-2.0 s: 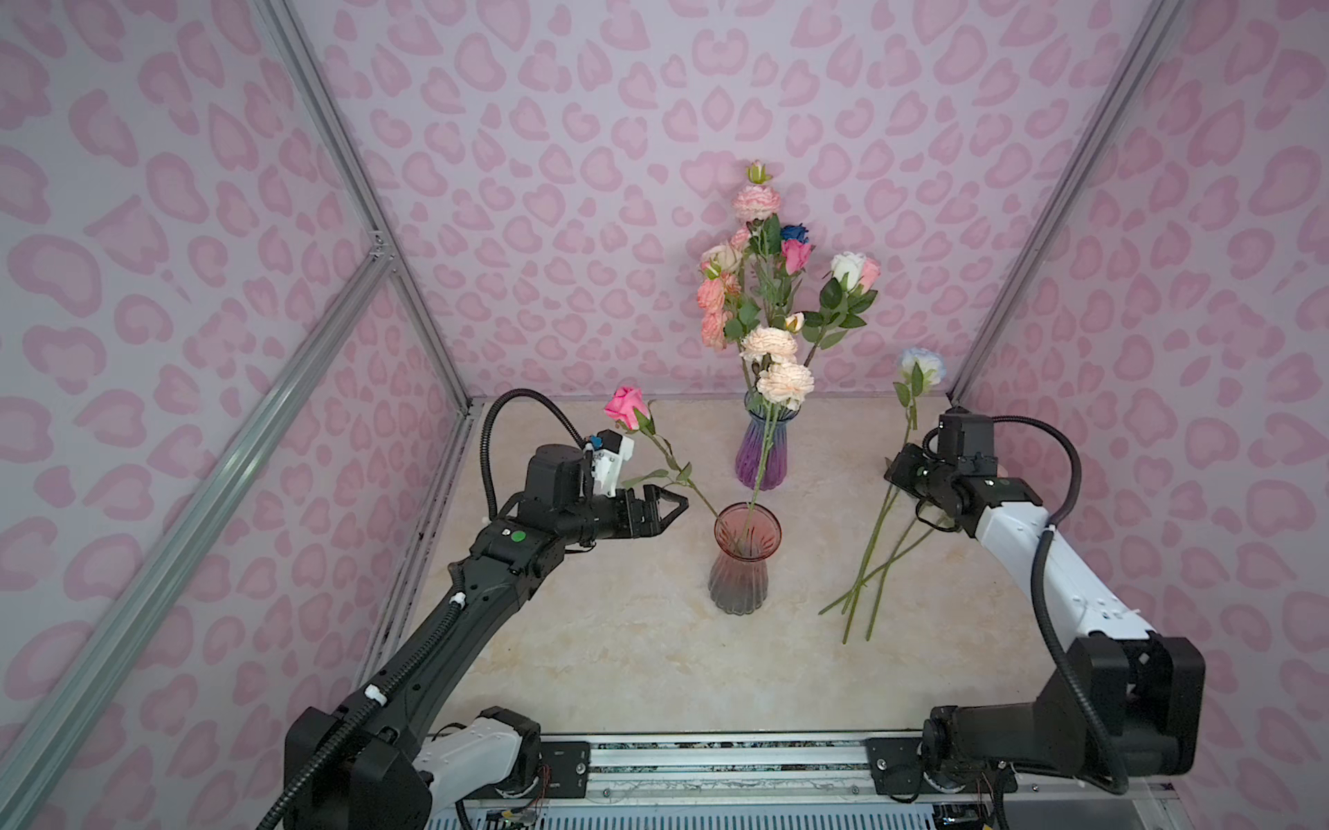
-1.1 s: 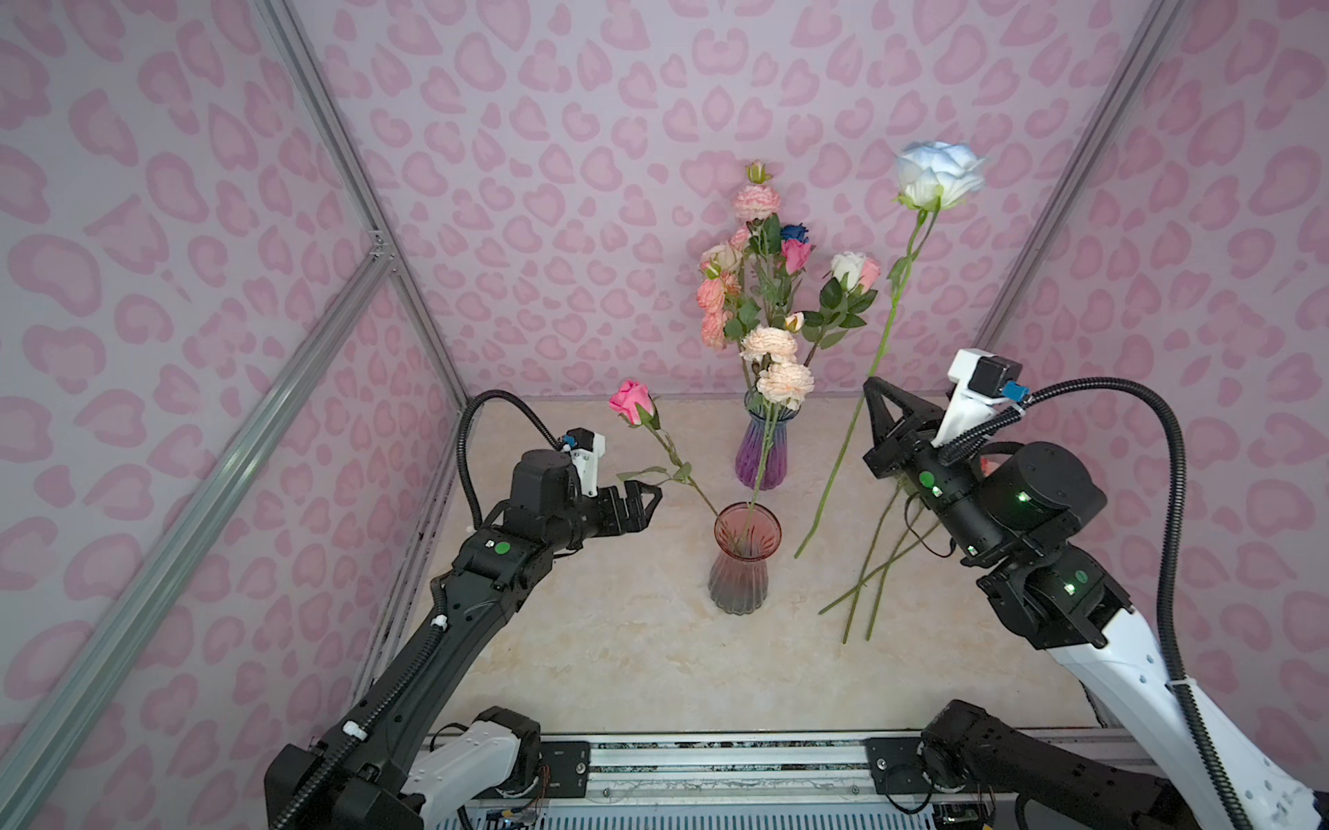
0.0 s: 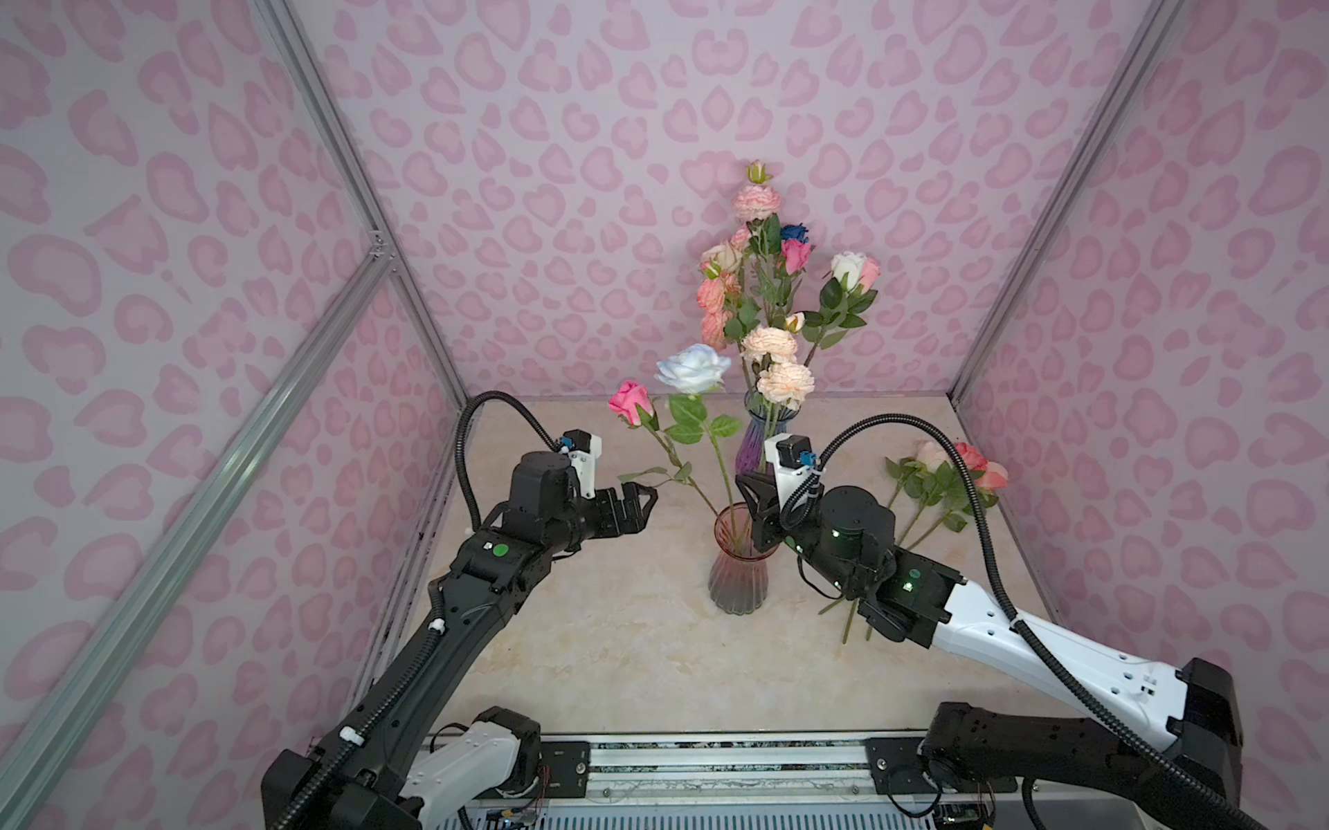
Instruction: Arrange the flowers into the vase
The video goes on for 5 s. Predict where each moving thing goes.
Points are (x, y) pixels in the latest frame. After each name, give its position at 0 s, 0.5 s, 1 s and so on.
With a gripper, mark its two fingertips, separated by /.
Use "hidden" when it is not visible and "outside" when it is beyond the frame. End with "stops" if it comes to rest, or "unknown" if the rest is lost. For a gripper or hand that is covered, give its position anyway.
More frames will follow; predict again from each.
coral rose: (912, 527) (912, 527) (912, 527) (912, 527) (901, 520) (904, 442) (863, 372) (811, 320) (770, 388) (757, 445) (749, 448)
robot's left gripper: (610, 499)/(656, 494) (610, 500)/(656, 495) (566, 496)/(616, 482) (529, 505)/(575, 477) (536, 507)/(582, 479) (547, 505)/(591, 479) (582, 515)/(622, 489) stops
robot's right gripper: (738, 476)/(744, 473) (784, 456)/(794, 453) (938, 445)/(957, 456) (913, 509)/(929, 520) (902, 508)/(903, 509) (909, 446)/(910, 446) (852, 393)/(853, 393) (802, 337)/(803, 337) (754, 430)/(755, 429) (749, 474)/(753, 473) (759, 479)/(781, 471)

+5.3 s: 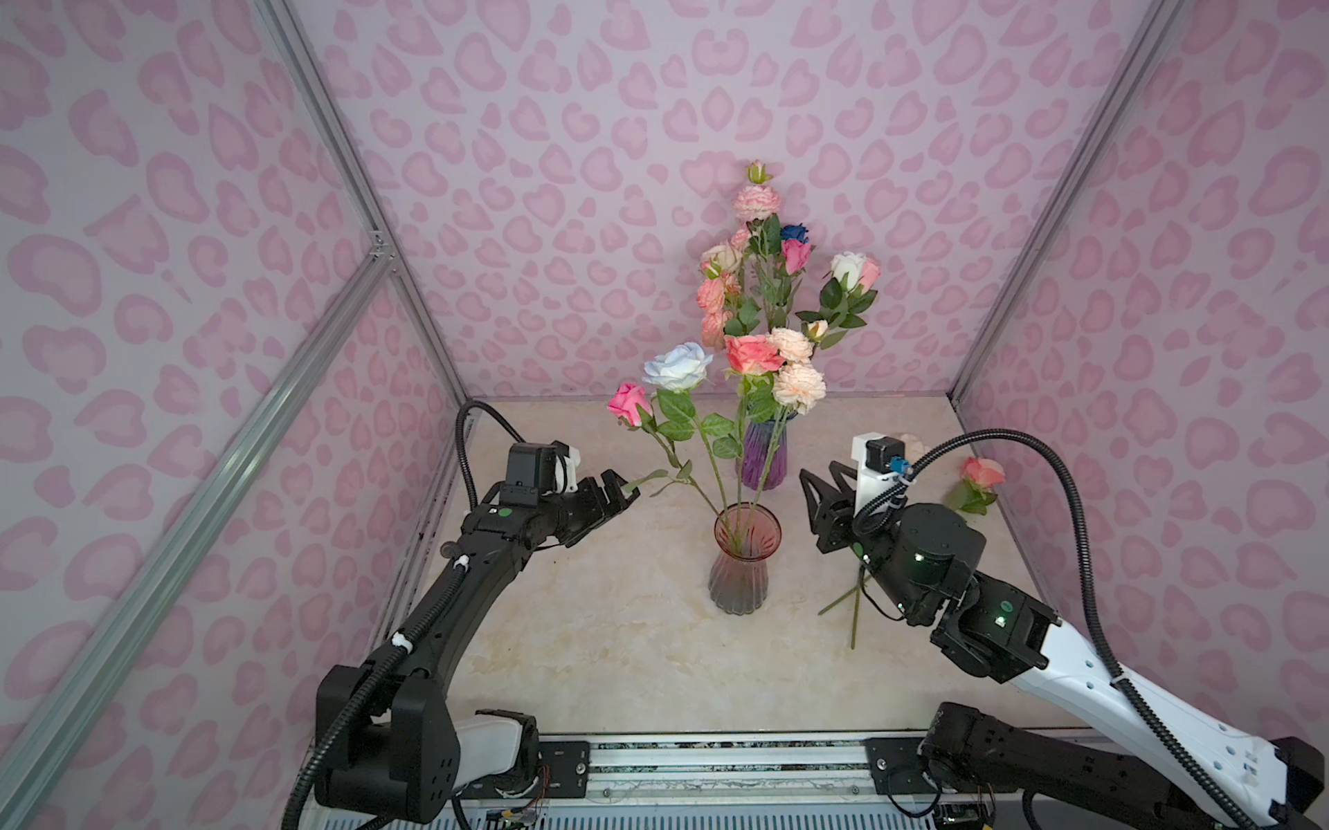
cream white rose: (872, 529) (872, 529) (870, 528) (868, 527) (868, 481) (878, 398) (871, 330) (807, 356) (786, 426) (794, 458) (796, 456)
robot's right gripper: (804, 471)/(830, 465) (901, 493)/(926, 506) (864, 504)/(882, 512) (872, 505)/(873, 505) (871, 455)/(871, 455) (874, 398)/(874, 398) (855, 337)/(856, 337) (772, 389)/(773, 389) (761, 454)/(772, 451) (777, 466)/(803, 462) (815, 469)/(851, 467)

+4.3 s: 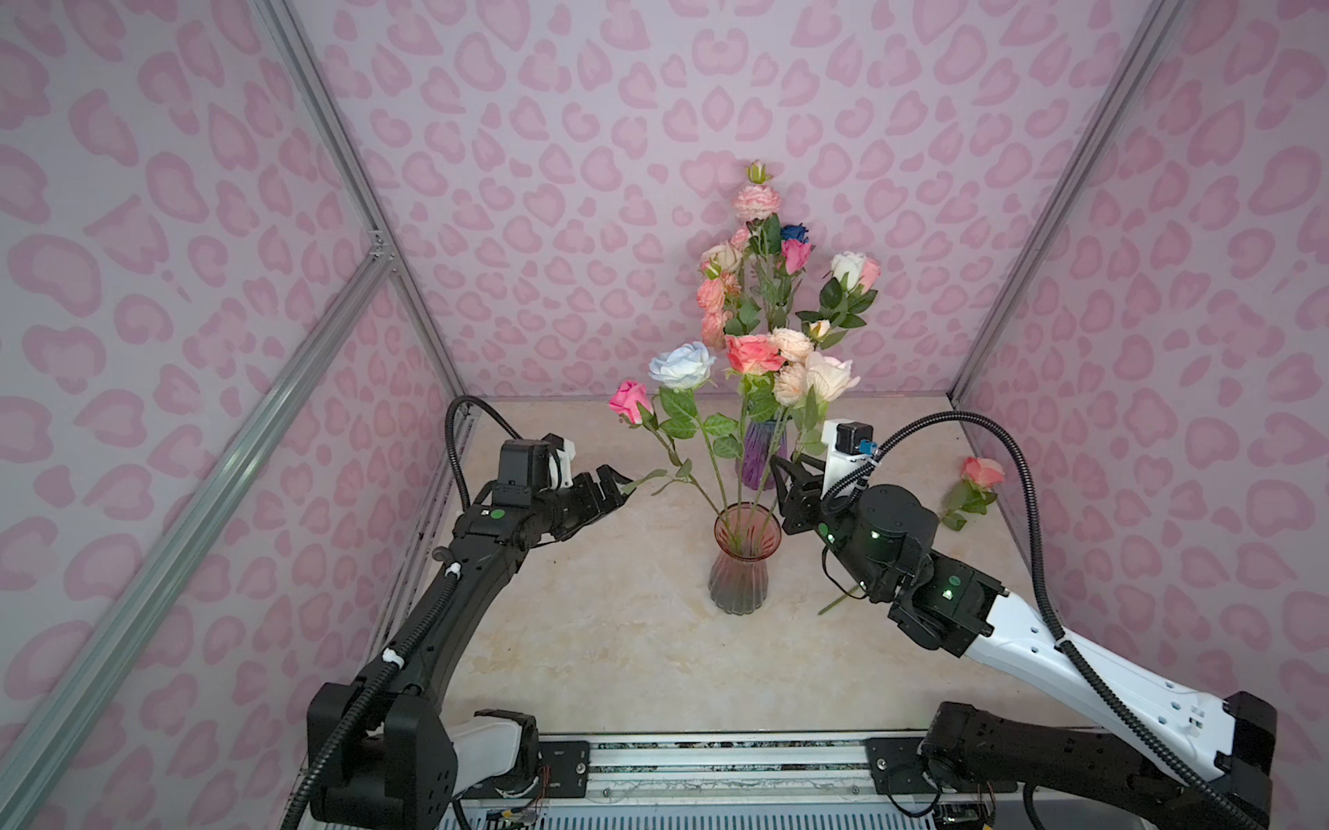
large salmon pink rose: (920, 535) (920, 535) (920, 535) (920, 535) (920, 535) (913, 522) (904, 476) (928, 386) (955, 328) (931, 288) (820, 335)
robot's left gripper: (596, 510)/(634, 486) (597, 510)/(635, 486) (599, 512)/(636, 487) (629, 525)/(665, 503) (632, 520)/(668, 500) (629, 518)/(665, 498) (615, 513)/(652, 491) (554, 490)/(592, 464) (560, 497)/(597, 469) stops
robot's right gripper: (772, 458)/(791, 455) (796, 468)/(829, 464) (897, 458)/(930, 467) (941, 514)/(965, 531) (923, 521)/(938, 532) (925, 530)/(926, 530) (895, 462)/(895, 462) (911, 396)/(912, 396) (920, 359)/(921, 359) (897, 321)/(898, 321) (806, 342)/(806, 342)

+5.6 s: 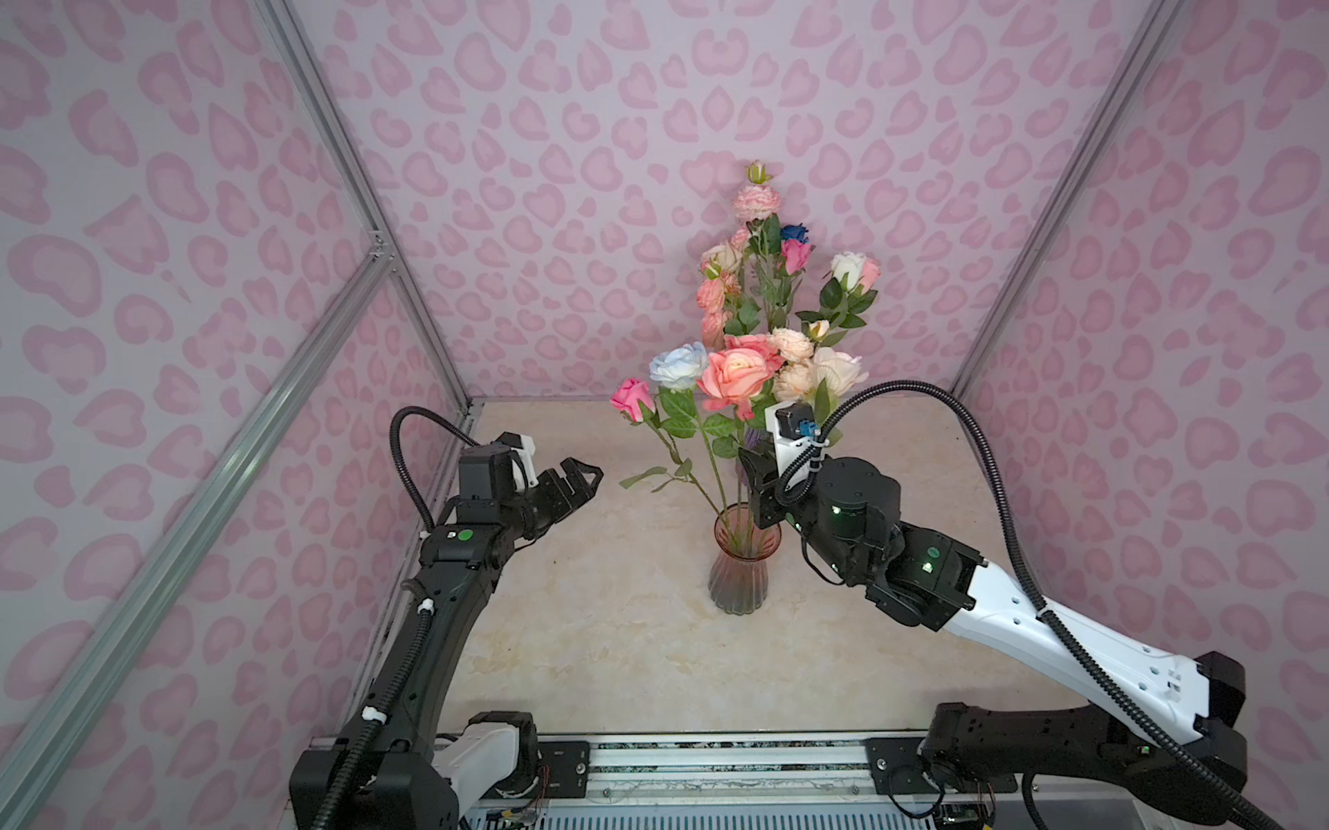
cream white rose: (797, 454) (797, 454) (797, 454) (797, 454) (797, 454) (799, 456) (804, 464) (807, 474) (800, 472) (793, 476) (791, 481)
smoky red ribbed glass vase: (743, 558) (743, 558) (743, 558) (743, 558) (743, 558) (742, 558) (736, 557) (728, 554) (723, 552) (714, 550) (712, 550)
hot pink rosebud: (679, 465) (679, 465) (679, 465) (679, 465) (679, 465) (679, 463) (683, 454) (690, 442) stops
peach double-bloom flower stem: (781, 425) (781, 425) (781, 425) (781, 425) (781, 425) (782, 426) (792, 432) (802, 441) (795, 439) stops
robot's left gripper: (565, 501)/(601, 473) (564, 502)/(600, 473) (558, 504)/(595, 473) (581, 549)/(618, 518) (591, 556)/(626, 527) (590, 575)/(626, 545) (595, 577)/(632, 548) (595, 580)/(632, 552) (622, 532)/(655, 512) (661, 527)/(695, 512) (672, 531)/(699, 523)
robot's right gripper: (741, 450)/(756, 444) (757, 468)/(782, 456) (888, 495)/(916, 492) (844, 570)/(862, 576) (810, 593)/(830, 601) (775, 600)/(792, 606) (755, 607)/(773, 609) (737, 611)/(757, 609) (734, 610)/(754, 606) (724, 611)/(743, 606) (720, 613)/(739, 609)

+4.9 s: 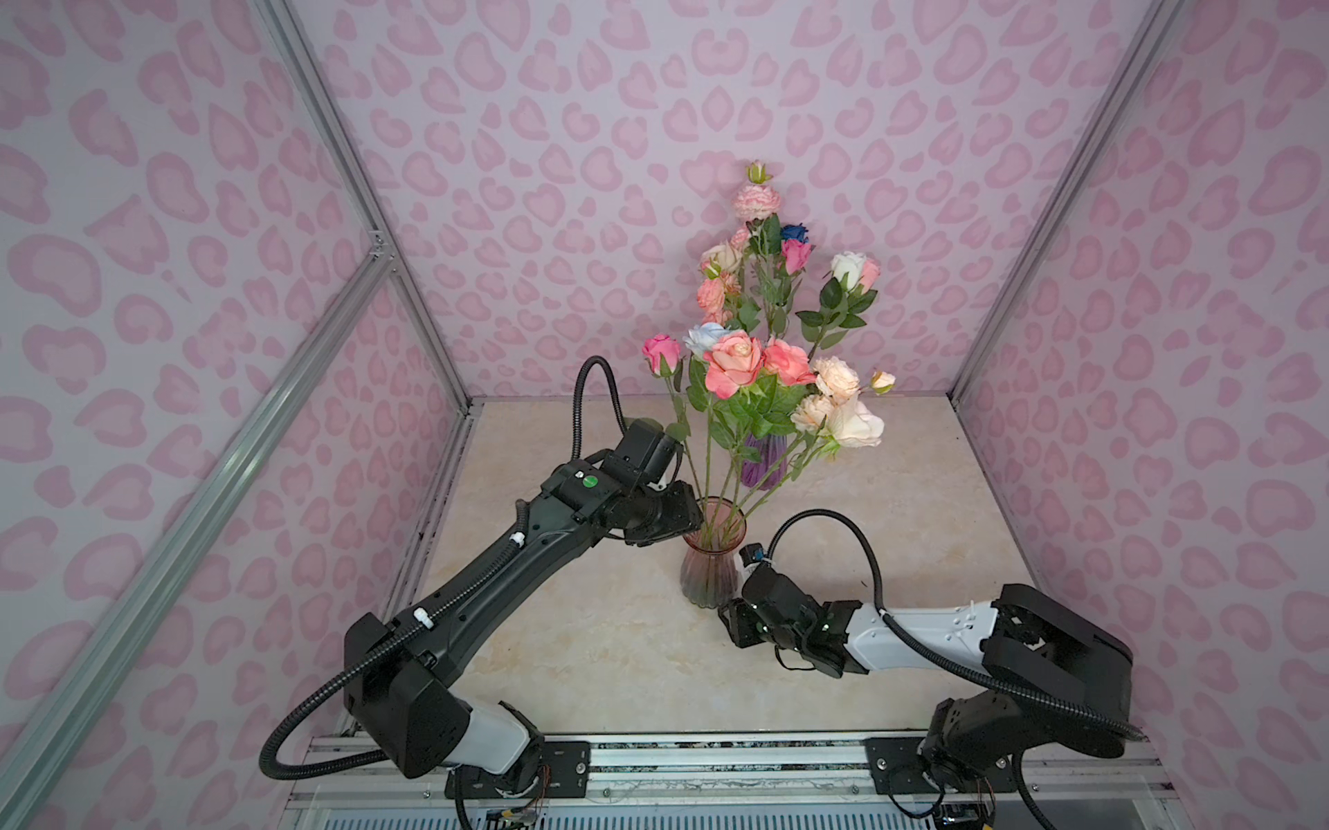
pale blue rose: (708, 432) (712, 430) (714, 430) (710, 434) (737, 444) (688, 395) (671, 371) (675, 363) stops
coral rose: (748, 444) (752, 446) (754, 448) (750, 454) (756, 494) (714, 436) (699, 404) (702, 388) stops
cream white rose: (791, 479) (789, 486) (789, 490) (789, 500) (752, 577) (698, 512) (680, 473) (685, 452) stops
large salmon pink rose: (723, 438) (725, 438) (725, 438) (723, 444) (727, 500) (678, 436) (671, 405) (691, 394) stops
smoky red ribbed glass vase: (712, 550) (710, 549) (708, 548) (700, 548) (675, 542) (650, 491) (642, 466) stops
hot pink rosebud: (681, 438) (686, 434) (689, 432) (685, 434) (662, 425) (600, 400) (581, 385) (592, 378) stops
peach double-bloom flower stem: (793, 448) (798, 455) (800, 456) (797, 463) (785, 533) (730, 468) (710, 431) (712, 413) stops
robot's left gripper: (671, 527)/(702, 518) (681, 530)/(697, 526) (688, 529)/(696, 527) (681, 534)/(688, 533) (655, 531)/(660, 530) (621, 479)/(625, 476) (628, 438)/(632, 434) (626, 445)/(630, 442) (631, 447)/(638, 441) (625, 446)/(644, 432) (609, 447)/(636, 431)
robot's right gripper: (720, 613)/(739, 608) (720, 614)/(738, 610) (740, 608)/(759, 604) (774, 594)/(794, 592) (808, 582)/(829, 583) (815, 581)/(836, 582) (830, 581)/(851, 583) stops

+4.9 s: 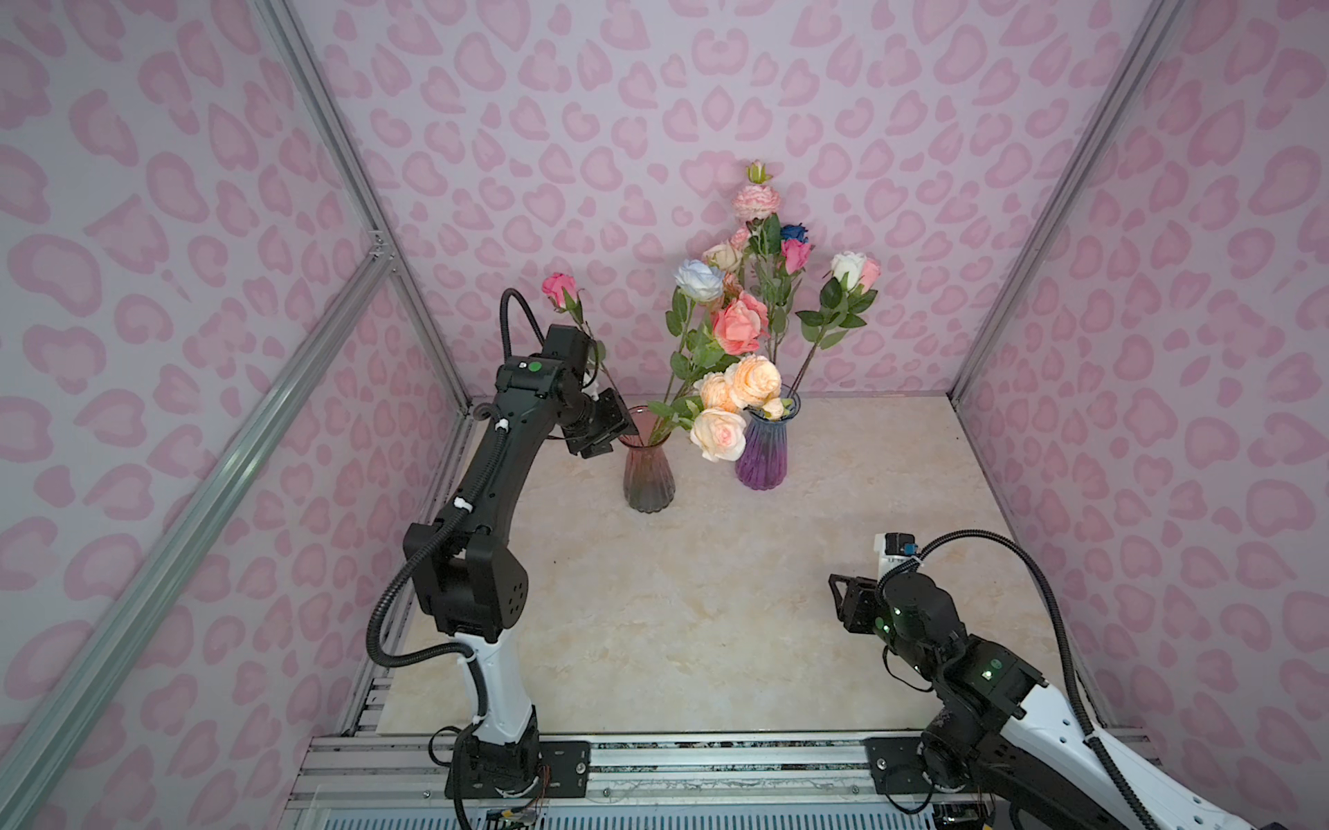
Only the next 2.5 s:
robot's left gripper: (615, 447)/(639, 431) (561, 466)/(614, 445) (480, 544)/(535, 517) (489, 547)/(543, 531) (498, 514)/(549, 503) (499, 513)/(551, 503)
robot's right gripper: (831, 578)/(854, 581) (833, 551)/(869, 554) (855, 508)/(916, 507) (868, 508)/(924, 504) stops

